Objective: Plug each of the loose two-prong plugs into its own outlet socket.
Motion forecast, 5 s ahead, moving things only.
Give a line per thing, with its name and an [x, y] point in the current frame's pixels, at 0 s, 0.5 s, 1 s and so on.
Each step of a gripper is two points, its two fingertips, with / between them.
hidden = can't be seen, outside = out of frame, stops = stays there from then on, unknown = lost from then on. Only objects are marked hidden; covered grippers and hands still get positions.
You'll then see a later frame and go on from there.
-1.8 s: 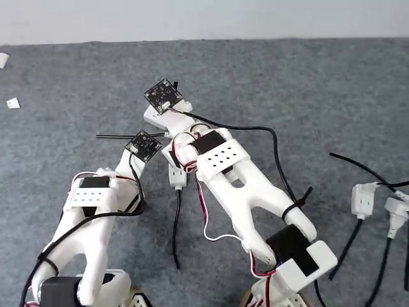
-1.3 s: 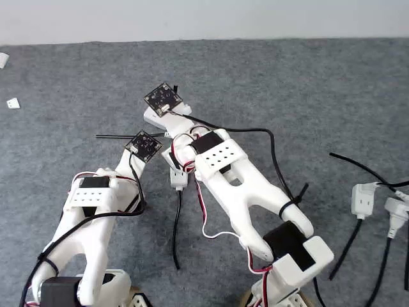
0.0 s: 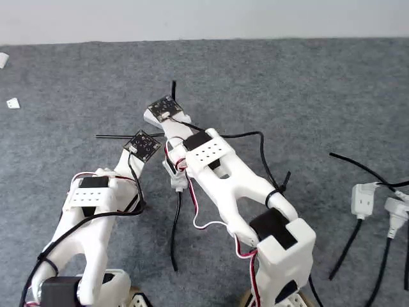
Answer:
white outlet socket with black cord: [179, 175] [179, 175] [178, 176] [189, 175] [259, 158] [323, 175] [340, 186] stops
white two-prong plug with black cord: [178, 158] [177, 158] [177, 159] [187, 155] [263, 139] [330, 157] [347, 169] [342, 171] stops
left gripper: [131, 191]/[139, 198] [125, 191]/[132, 198] [112, 185]/[122, 191] [112, 185]/[122, 191] [112, 183]/[122, 188] [112, 183]/[122, 188] [113, 182]/[124, 187] [119, 174]/[135, 177] [131, 150]/[150, 151] [141, 126]/[161, 123] [146, 117]/[166, 111]
right gripper: [171, 161]/[184, 155] [171, 161]/[183, 155] [171, 162]/[183, 155] [181, 159]/[194, 153] [256, 140]/[270, 139] [323, 155]/[337, 159] [345, 165]/[364, 172] [337, 163]/[359, 172] [304, 180]/[325, 183] [279, 193]/[298, 191] [275, 194]/[292, 192]

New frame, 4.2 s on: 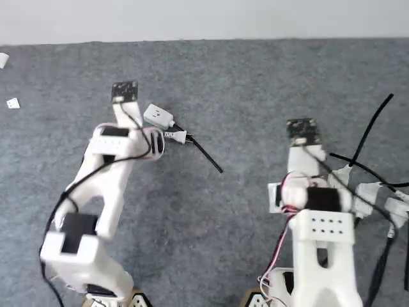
white outlet socket with black cord: [159, 117] [158, 115] [159, 112] [156, 109] [151, 108] stops
white two-prong plug with black cord: [177, 136] [177, 136] [177, 136] [165, 139] [144, 145] stops
left gripper: [137, 138]/[155, 138] [144, 118]/[165, 113] [147, 117]/[167, 110] [146, 114]/[166, 108] [143, 111]/[162, 108] [141, 110]/[160, 108] [136, 116]/[157, 114] [136, 127]/[154, 126] [134, 136]/[152, 137] [133, 146]/[149, 147] [134, 154]/[150, 156]
right gripper: [284, 192]/[304, 192] [276, 194]/[294, 191] [274, 195]/[291, 192] [273, 195]/[289, 193] stops

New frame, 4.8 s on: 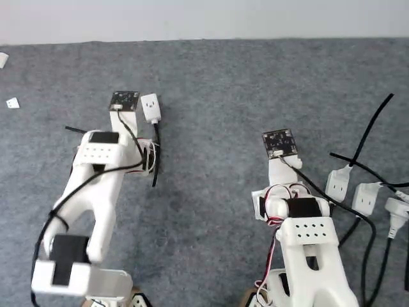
left gripper: [132, 152]/[148, 153] [137, 158]/[153, 159] [141, 162]/[156, 163] [141, 160]/[158, 161] [144, 159]/[159, 161] [145, 159]/[159, 161] [144, 161]/[163, 163] [144, 162]/[162, 164] [146, 162]/[162, 165] [148, 164]/[164, 166] [150, 165]/[166, 168]

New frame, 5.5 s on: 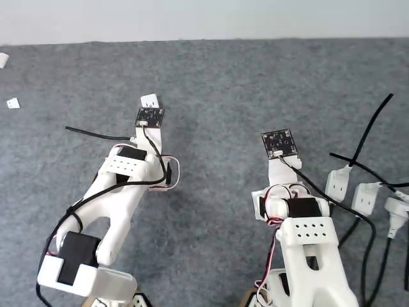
white outlet socket with black cord: [151, 108] [151, 108] [151, 109] [151, 116] [150, 129] [150, 131] [150, 131] [150, 131] [150, 131] [152, 128] [156, 127]
white two-prong plug with black cord: [142, 142] [142, 142] [142, 144] [142, 148] [141, 151] stops
left gripper: [150, 163]/[163, 166] [151, 162]/[162, 164] [151, 158]/[162, 161] [144, 151]/[158, 154] [134, 145]/[151, 148] [137, 154]/[161, 160] [145, 160]/[179, 169] [144, 130]/[173, 134] [141, 130]/[165, 134] [142, 128]/[163, 132] [146, 127]/[164, 130]

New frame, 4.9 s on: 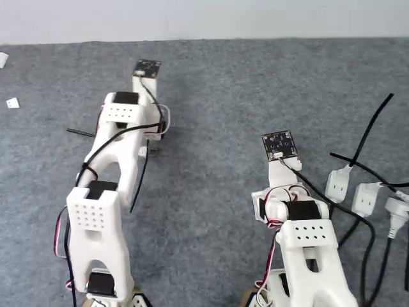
white outlet socket with black cord: [153, 125] [167, 134] [181, 142] [192, 149] [188, 149] [179, 141] [173, 139] [166, 137] [160, 136] stops
white two-prong plug with black cord: [141, 152] [141, 152] [141, 152] [141, 152] [141, 152] [141, 152] [138, 151] [135, 150] [132, 149] stops
left gripper: [144, 127]/[162, 130] [155, 128]/[173, 131] [165, 129]/[184, 133] [181, 132]/[197, 136] [196, 145]/[209, 152] [184, 136]/[196, 142] [162, 133]/[173, 138] [139, 134]/[149, 137] [115, 134]/[125, 136] [90, 147]/[100, 145] [54, 173]/[63, 169]
right gripper: [270, 196]/[286, 193] [270, 196]/[286, 193] [270, 196]/[286, 193] [270, 196]/[286, 193] [270, 196]/[286, 193] [270, 196]/[286, 193] [270, 196]/[286, 193] [270, 196]/[286, 193] [270, 196]/[286, 193] [266, 190]/[283, 185] [240, 171]/[255, 163]

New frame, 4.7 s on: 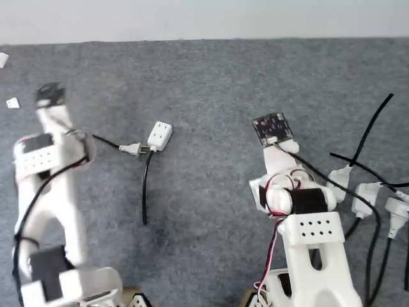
white two-prong plug with black cord: [132, 149] [132, 149] [132, 149] [132, 149] [132, 150] [134, 152] [137, 154] [137, 155] [137, 155] [139, 157] [132, 157]
left gripper: [80, 152]/[90, 149] [37, 188]/[45, 182] [9, 208]/[16, 201] [3, 215]/[9, 207] outside outside [0, 222]/[4, 215] [0, 222]/[4, 214] [1, 220]/[6, 212] [1, 219]/[7, 211] [3, 217]/[9, 210]
right gripper: [265, 187]/[282, 182] [223, 161]/[237, 151] [166, 160]/[176, 145] [133, 156]/[143, 137] [126, 154]/[136, 133] [129, 158]/[138, 137] [133, 161]/[139, 142] [133, 162]/[139, 145] [134, 163]/[139, 147] [135, 163]/[139, 150] [128, 163]/[133, 151]

